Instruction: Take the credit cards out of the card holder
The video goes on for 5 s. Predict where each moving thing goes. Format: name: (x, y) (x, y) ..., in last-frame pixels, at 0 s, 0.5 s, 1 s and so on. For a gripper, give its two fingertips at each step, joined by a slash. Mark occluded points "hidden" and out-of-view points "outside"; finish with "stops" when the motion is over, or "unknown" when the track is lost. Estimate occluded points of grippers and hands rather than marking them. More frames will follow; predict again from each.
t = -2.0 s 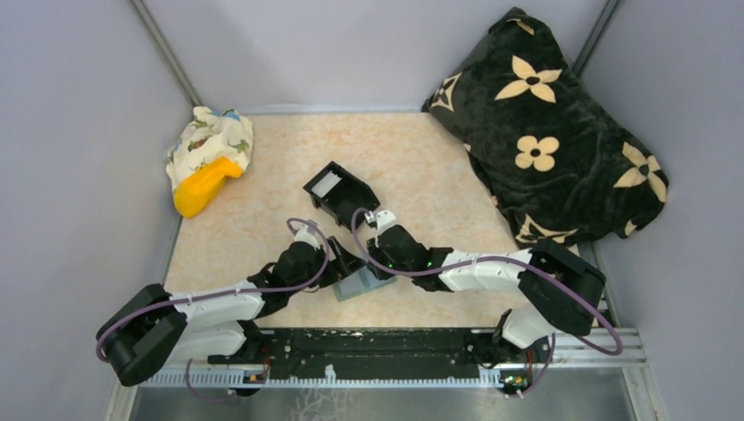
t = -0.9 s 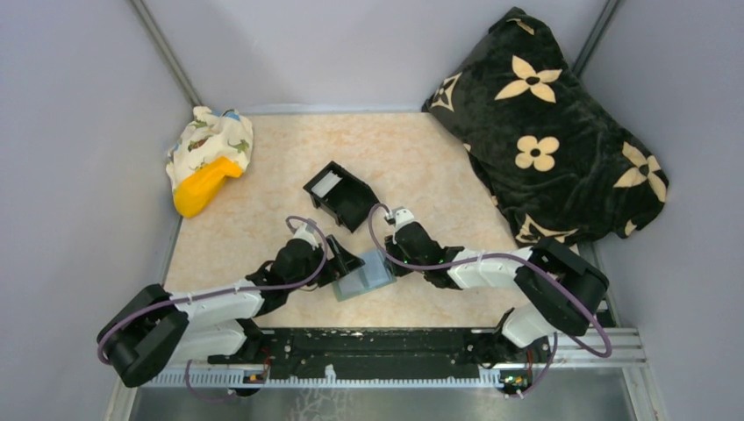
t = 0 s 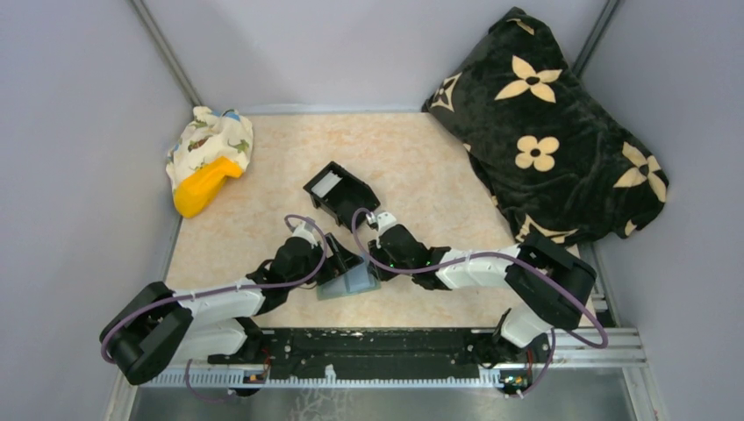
light blue-green card holder: (348, 278) (344, 277) (341, 274) (339, 274) (338, 273) (335, 274) (332, 276) stops
robot's left gripper: (344, 269)/(362, 260) (342, 269)/(361, 259) (340, 268)/(358, 259) (339, 267)/(358, 259) (339, 264)/(352, 259) (334, 266)/(347, 260) (329, 266)/(341, 260) (330, 265)/(340, 261) (327, 263)/(337, 258) (316, 265)/(332, 256) (304, 256)/(320, 248)
robot's right gripper: (368, 268)/(370, 267) (362, 269)/(365, 268) (356, 270)/(358, 269) (353, 271)/(355, 269) (350, 270)/(352, 268) (350, 268)/(352, 267) (351, 268)/(353, 267) (351, 268)/(353, 267) (336, 274)/(338, 273) (334, 276)/(335, 275) (322, 276)/(324, 275)

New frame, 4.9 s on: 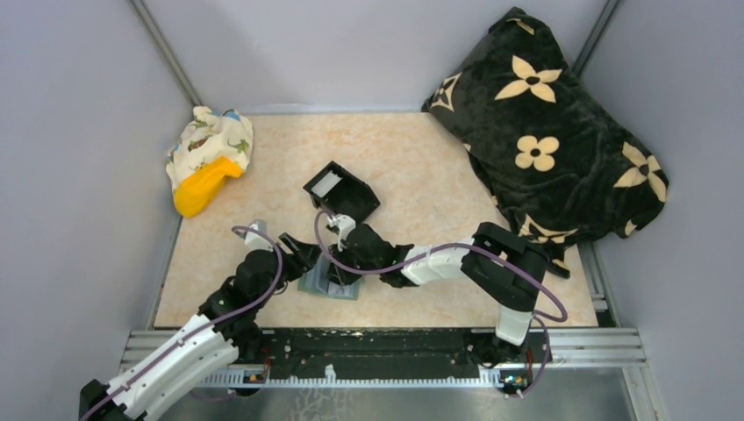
light blue-green card holder: (329, 278) (328, 278) (332, 278) (340, 275) (344, 272) (349, 269) (349, 271) (347, 274) (345, 277) (342, 279) (350, 275)
black credit card: hidden (314, 277) (318, 276) (326, 274) (330, 271) (335, 267) (335, 269) (334, 273) (334, 277) (333, 279) (341, 275)
robot's left gripper: (306, 255)/(321, 247) (301, 257)/(317, 248) (314, 260)/(329, 253) (320, 270)/(335, 264) (321, 270)/(336, 264) (323, 272)/(338, 266) stops
robot's right gripper: (326, 277)/(327, 276) (322, 280)/(324, 278) (332, 282)/(334, 281) (342, 273)/(344, 272) (347, 266)/(349, 265) (337, 267)/(349, 262) (339, 268)/(347, 265) (339, 269)/(346, 267) (338, 273)/(342, 272) (339, 272)/(339, 272) (350, 270)/(350, 270)

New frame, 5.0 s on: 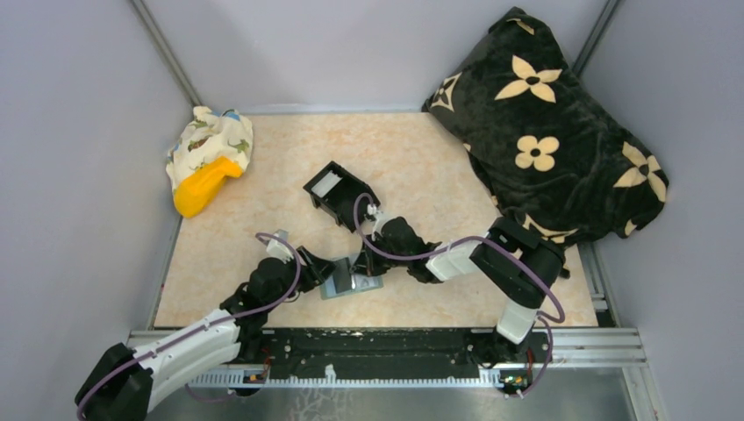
black credit card: (342, 274) (349, 271) (353, 269) (357, 268) (362, 265) (374, 254) stops
robot's left gripper: (327, 269)/(338, 264) (327, 270)/(339, 265) (337, 271)/(349, 267) (345, 268)/(355, 263) (344, 269)/(354, 264) (343, 269)/(358, 265) (345, 263)/(358, 265) (355, 254)/(365, 258) (364, 249)/(366, 250) stops
robot's right gripper: (351, 269)/(351, 269) (358, 265)/(358, 265) (358, 266)/(358, 266) (362, 263)/(362, 263) (372, 259)/(372, 259) (381, 247)/(381, 247) (380, 239)/(380, 239) (375, 239)/(375, 239) stops

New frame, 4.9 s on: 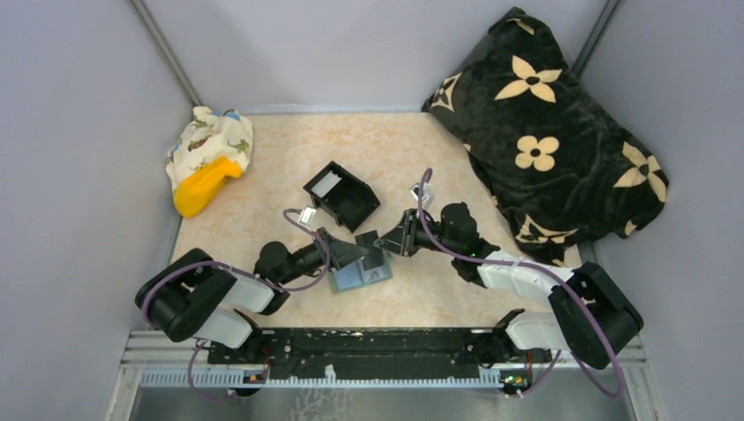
black credit card: (370, 250) (371, 250) (371, 248) (369, 244) (369, 244) (370, 236) (367, 195) (353, 189) (338, 184) (333, 183) (331, 185)
robot's left gripper: (369, 250)/(369, 250) (367, 246)/(369, 249) (367, 251)/(368, 251) (365, 248)/(367, 248) (364, 246)/(365, 246) (363, 242)/(363, 242) (363, 184)/(363, 184) (352, 167)/(352, 167) (340, 179)/(340, 179) (336, 185)/(336, 185) (338, 189)/(338, 189)
robot's right gripper: (374, 242)/(375, 242) (375, 241)/(375, 241) (375, 239)/(375, 239) (374, 237)/(374, 237) (374, 236)/(374, 236) (375, 235)/(375, 235) (375, 236)/(381, 233) (384, 236)/(391, 233) (395, 232)/(402, 229) stops

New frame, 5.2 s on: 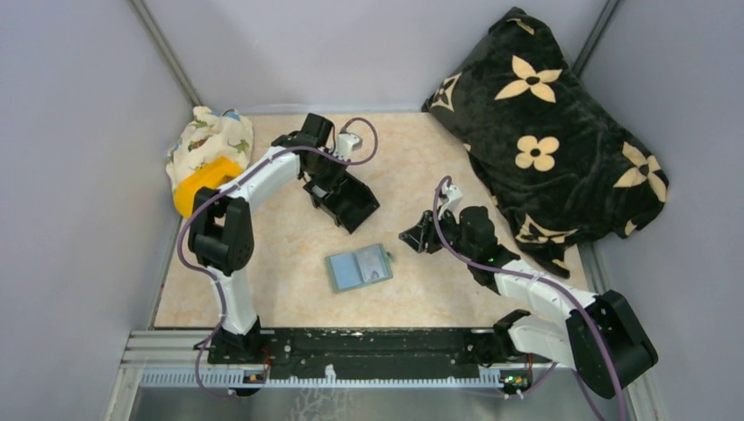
robot's left gripper: (338, 191)/(338, 191) (338, 194)/(338, 194) (335, 195)/(336, 195) (330, 193)/(332, 194) (326, 185)/(327, 187) (320, 168)/(322, 170) (373, 217)/(380, 221) (355, 259)/(360, 260) (350, 271)/(354, 271) (351, 269)/(354, 269) (355, 266)/(357, 266)
robot's right gripper: (401, 234)/(408, 231) (400, 233)/(408, 230) (401, 232)/(408, 230) (401, 233)/(408, 230) (399, 234)/(406, 231) (398, 234)/(405, 231) (399, 239)/(407, 236) (393, 248)/(402, 244) (375, 257)/(384, 252) (382, 259)/(382, 259) (379, 258)/(379, 258)

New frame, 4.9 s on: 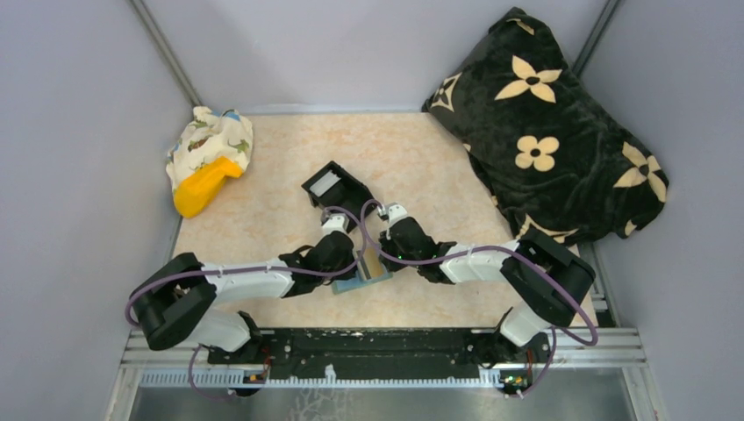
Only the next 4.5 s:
robot's left gripper: (355, 266)/(357, 266) (341, 265)/(344, 265) (333, 254)/(338, 254) (331, 281)/(335, 280) (336, 277)/(340, 277) stops
robot's right gripper: (379, 258)/(379, 258) (378, 260)/(378, 260) (377, 260)/(377, 260) (374, 254)/(376, 253) (361, 268)/(368, 263) (352, 273)/(363, 266) (350, 274)/(358, 268) (355, 274)/(360, 271) (353, 270)/(357, 268) (351, 266)/(355, 264)

